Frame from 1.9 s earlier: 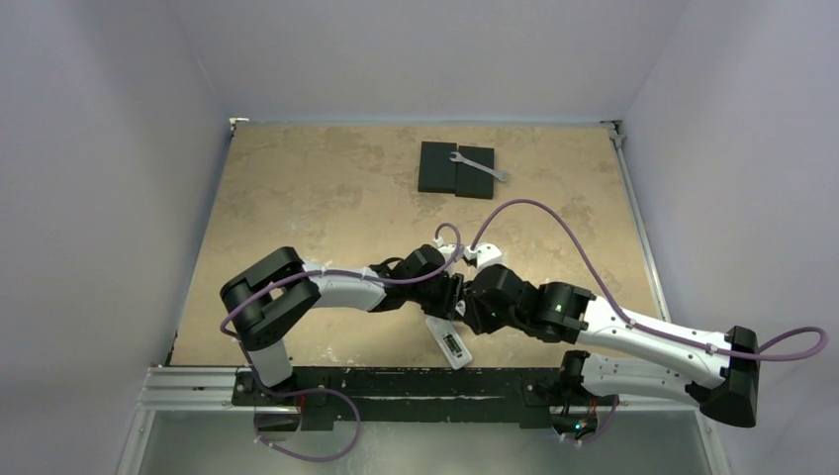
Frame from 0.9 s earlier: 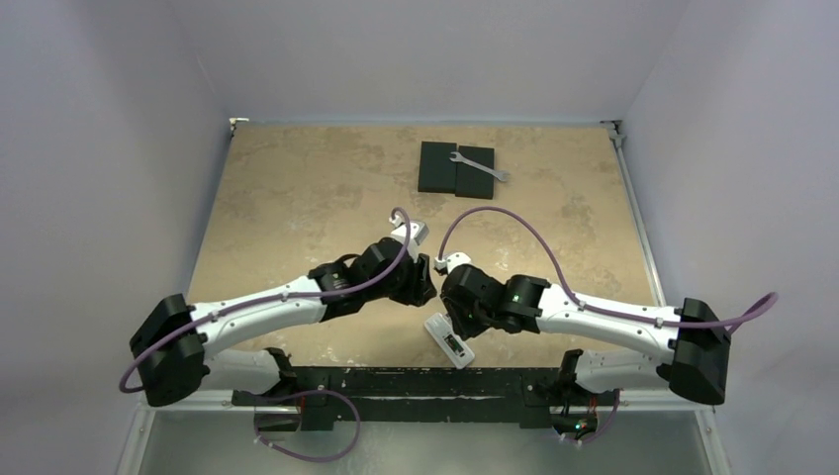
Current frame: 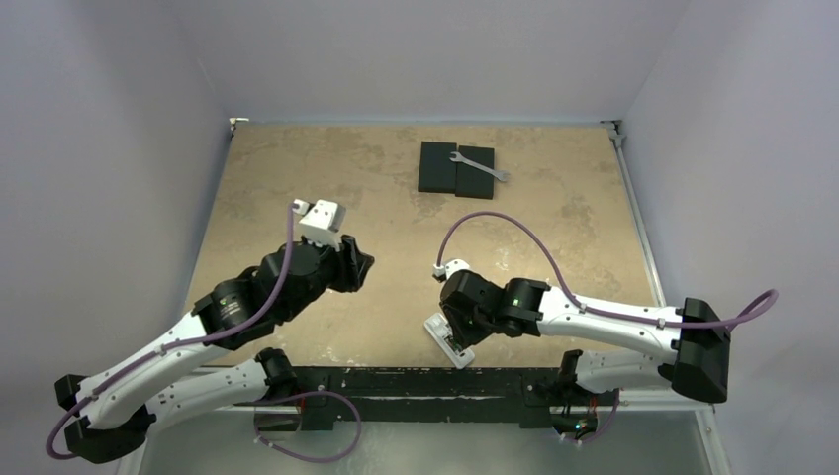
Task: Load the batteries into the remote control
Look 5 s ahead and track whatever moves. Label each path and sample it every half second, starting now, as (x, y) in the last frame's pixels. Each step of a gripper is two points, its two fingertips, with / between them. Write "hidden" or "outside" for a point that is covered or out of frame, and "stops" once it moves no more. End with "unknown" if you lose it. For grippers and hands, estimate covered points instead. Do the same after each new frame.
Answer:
robot's left gripper: (358, 253)/(372, 257) (345, 248)/(361, 251) stops

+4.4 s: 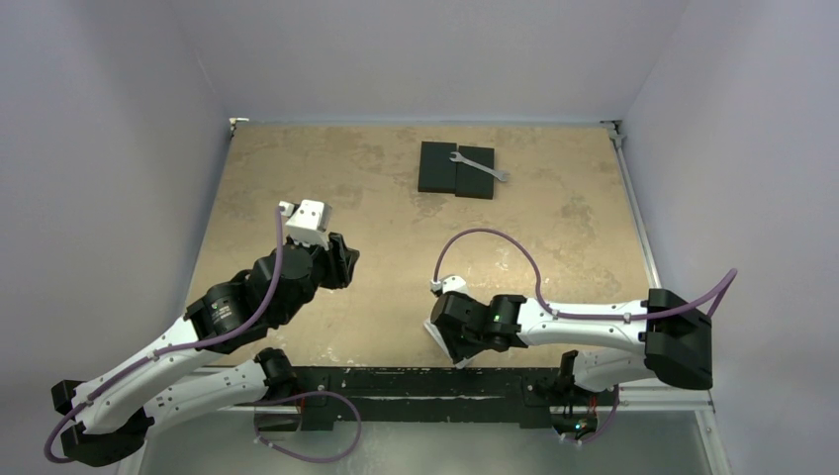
white remote control: (450, 341) (450, 341) (450, 341) (450, 341) (450, 341) (450, 341) (450, 341) (449, 341) (448, 341) (440, 340) (431, 336)
robot's left gripper: (341, 248)/(357, 251) (340, 247)/(356, 251) (340, 247)/(356, 251) (341, 248)/(357, 251) (341, 248)/(357, 251) (341, 248)/(356, 251) (341, 248)/(356, 251) (341, 248)/(357, 251) (342, 248)/(357, 251) (347, 250)/(363, 254) (369, 260)/(383, 266)
robot's right gripper: (451, 353)/(465, 345) (453, 344)/(458, 341) (456, 342)/(456, 342) (454, 346)/(454, 346) (449, 348)/(457, 344) (437, 354)/(467, 338) (432, 357)/(464, 339) (434, 353)/(459, 338) (438, 347)/(456, 337) (431, 348)/(448, 337) (421, 339)/(435, 326)

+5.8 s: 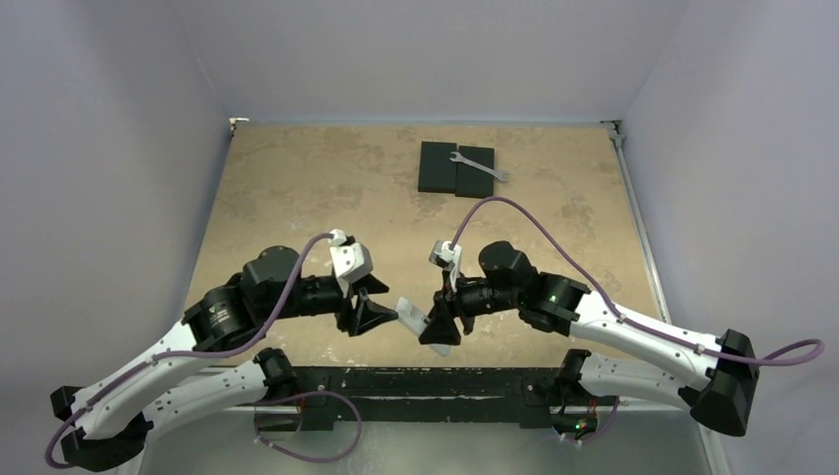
white remote control: (422, 327) (422, 342) (422, 351) (421, 353) (418, 354) (413, 346) (420, 324) (429, 310) (437, 298) (432, 288) (427, 293)
robot's left gripper: (392, 292)/(399, 313) (398, 315)/(397, 342) (407, 330)/(401, 355) (411, 337)/(406, 351) (413, 341)/(411, 348) (414, 338)/(413, 342) (420, 310)/(420, 314) (427, 293)/(428, 297) (435, 287)/(437, 289) (422, 272)/(424, 273) (418, 280)/(421, 280)
robot's right gripper: (420, 338)/(426, 321) (424, 355)/(423, 337) (427, 363)/(421, 345) (427, 365)/(417, 348) (425, 364)/(414, 342) (423, 356)/(420, 328) (425, 326)/(435, 298) (435, 319)/(451, 293) (441, 321)/(458, 297) (444, 312)/(466, 291) (441, 310)/(463, 288)

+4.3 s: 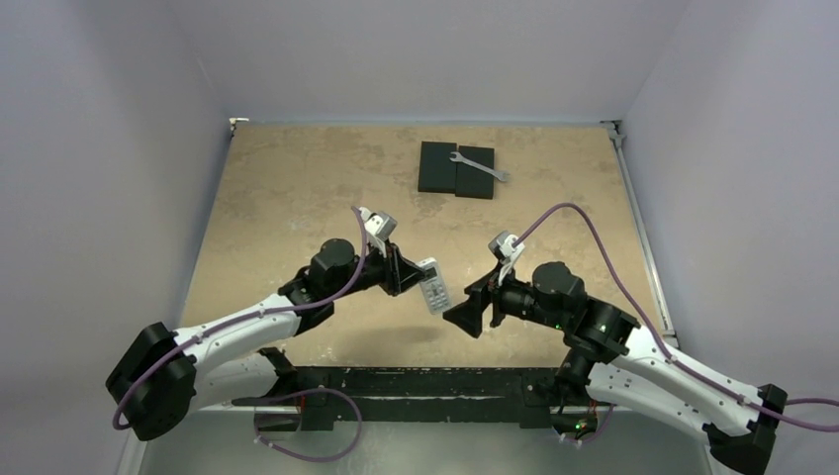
white remote control: (434, 286) (427, 291) (427, 295) (425, 297) (423, 302) stops
robot's left gripper: (426, 271)/(428, 273) (419, 276)/(421, 277) (418, 279)/(421, 280) (407, 281)/(416, 284) (398, 283)/(415, 286) (390, 273)/(408, 275) (378, 278)/(397, 279) (372, 264)/(392, 265) (352, 223)/(374, 225) (332, 225)/(354, 225) (320, 223)/(342, 226)
robot's right gripper: (444, 313)/(464, 290) (443, 311)/(465, 290) (438, 309)/(461, 287) (433, 307)/(458, 286) (432, 304)/(456, 282) (436, 298)/(462, 278) (442, 291)/(472, 275) (453, 272)/(485, 261) (460, 232)/(496, 221) (490, 222)/(523, 216) (499, 236)/(532, 221)

